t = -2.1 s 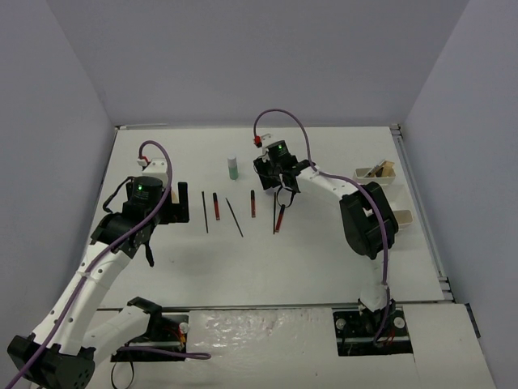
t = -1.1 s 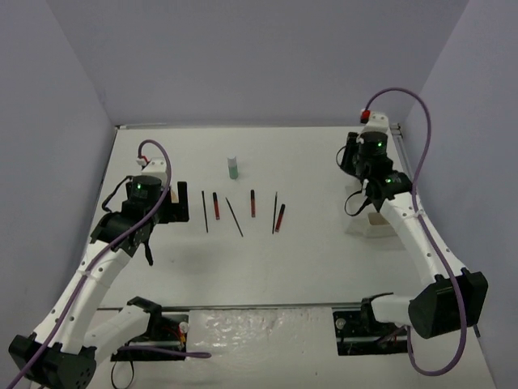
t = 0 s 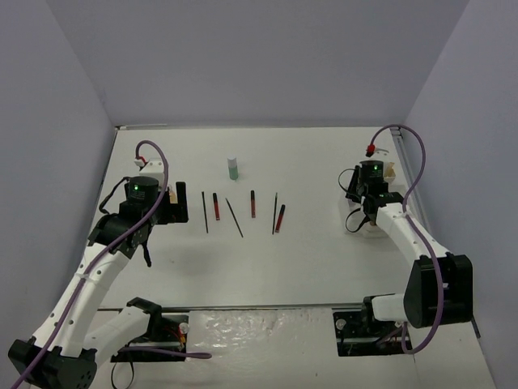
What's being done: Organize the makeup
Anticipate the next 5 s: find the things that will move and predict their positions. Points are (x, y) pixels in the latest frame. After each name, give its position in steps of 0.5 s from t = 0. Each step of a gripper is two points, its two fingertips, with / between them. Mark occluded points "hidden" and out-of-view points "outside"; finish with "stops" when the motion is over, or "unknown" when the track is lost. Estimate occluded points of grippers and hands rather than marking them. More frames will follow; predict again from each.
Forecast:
robot's right gripper: (353, 191)/(362, 193) (355, 197)/(364, 199) (353, 194)/(369, 198) (333, 163)/(360, 167) (248, 158)/(274, 147) (231, 172)/(249, 159) (225, 166)/(238, 156) (227, 162)/(233, 157) (233, 165)/(239, 160) (302, 149)/(312, 147) (375, 170)/(385, 174)

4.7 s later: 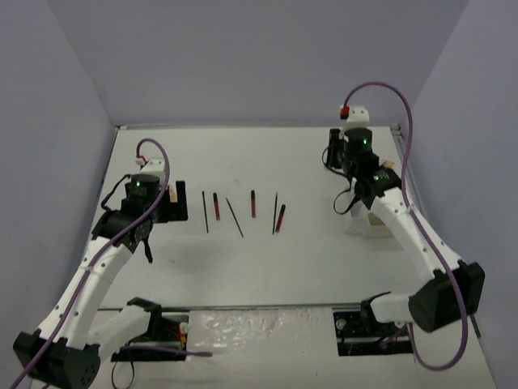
robot's left gripper: (150, 208)/(183, 207) (150, 208)/(183, 207) (150, 208)/(183, 207) (150, 208)/(183, 207) (150, 208)/(183, 207) (150, 208)/(183, 207) (151, 209)/(184, 207) (154, 205)/(182, 197) (158, 203)/(183, 194) (160, 207)/(182, 199) (160, 205)/(179, 197)
robot's right gripper: (330, 150)/(340, 150) (380, 175)/(390, 179) (380, 189)/(389, 193) (375, 190)/(383, 194) (371, 191)/(383, 196) (369, 185)/(390, 195) (377, 152)/(412, 162) (376, 179)/(413, 182) (366, 193)/(402, 191) (364, 196)/(401, 193) (362, 200)/(400, 195)

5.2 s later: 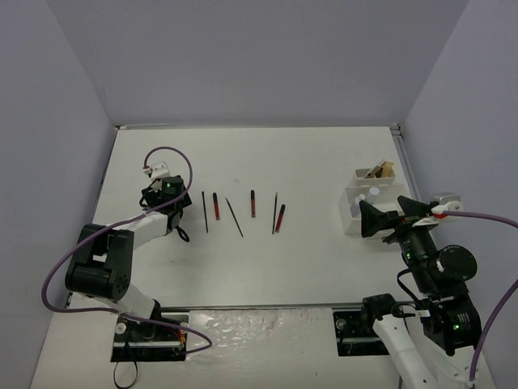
robot's left gripper: (160, 204)/(179, 196) (168, 203)/(177, 200) (185, 194)/(195, 193) (244, 196)/(253, 203) (260, 205)/(264, 215) (262, 213)/(265, 224) (262, 212)/(264, 223) (258, 214)/(261, 224) (257, 216)/(259, 226) (262, 214)/(265, 224) (259, 209)/(264, 218)
robot's right gripper: (361, 200)/(399, 195) (359, 202)/(397, 196) (344, 201)/(378, 189) (315, 196)/(337, 180) (281, 202)/(297, 180) (263, 201)/(270, 184) (257, 201)/(262, 186) (251, 202)/(255, 189) (250, 203)/(253, 194) (254, 202)/(258, 193) (267, 213)/(286, 191)

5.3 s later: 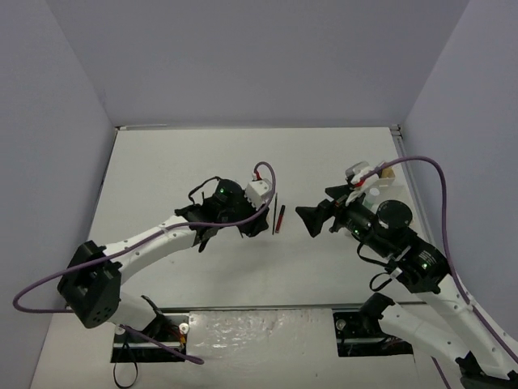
beige foundation bottle: hidden hidden hidden (264, 224) (264, 224) (264, 224) (264, 224) (264, 224) (271, 217) (313, 195) (358, 191)
robot's left gripper: (262, 218)/(268, 225) (265, 224)/(273, 229) (260, 225)/(270, 230) (250, 226)/(273, 237) (212, 192)/(242, 199) (153, 200)/(187, 202) (143, 204)/(177, 206) stops
robot's right gripper: (296, 207)/(325, 188) (316, 205)/(348, 194) (315, 207)/(347, 197) (313, 208)/(346, 197) (282, 206)/(312, 192) (250, 221)/(275, 204) (253, 227)/(272, 215) (258, 222)/(267, 216) (259, 222)/(268, 216) (309, 184)/(320, 183) (358, 183)/(369, 185)

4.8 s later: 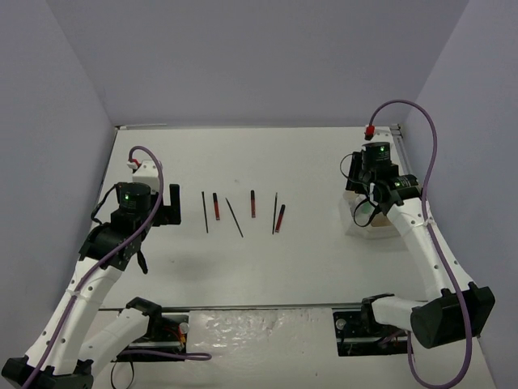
beige foundation bottle: (357, 188) (360, 197) (363, 207) (364, 210) (361, 209) (360, 210) (360, 210) hidden (360, 210) hidden (360, 210)
red lip gloss with black cap: (280, 218) (280, 218) (280, 218) (280, 218) (280, 218) (280, 218) (280, 218) (280, 218) (280, 218) (280, 218) (290, 214)
robot's right gripper: (352, 182)/(363, 183) (362, 191)/(373, 193) (358, 204)/(369, 206) (360, 204)/(370, 206) (357, 203)/(370, 206) (355, 201)/(374, 205) (321, 174)/(347, 176) (290, 197)/(310, 199) (282, 207)/(293, 209) (283, 208)/(288, 209) (290, 207)/(294, 207)

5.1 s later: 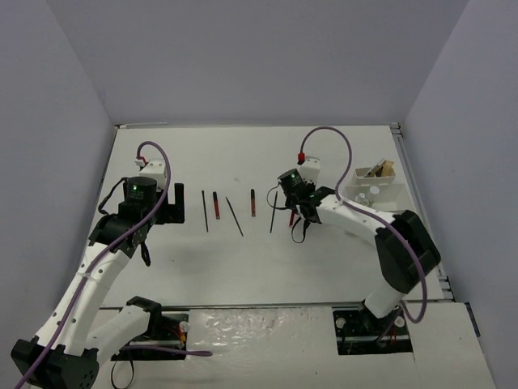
red lip gloss with black cap: (293, 213) hidden hidden hidden hidden hidden hidden (401, 219) stops
red lip gloss with black cap: (253, 203) (253, 203) (253, 203) (253, 203) (253, 203) (253, 203) (253, 203) (253, 203) (253, 203) (264, 195) (277, 187)
robot's right gripper: (295, 200)/(299, 200) (386, 182)/(390, 184) (426, 197)/(430, 200) (427, 194)/(430, 198) (422, 198)/(425, 202) (412, 196)/(421, 205) (364, 157)/(382, 165) (265, 178)/(283, 176) (249, 192)/(261, 191) (252, 200)/(259, 199) (256, 197)/(260, 197)

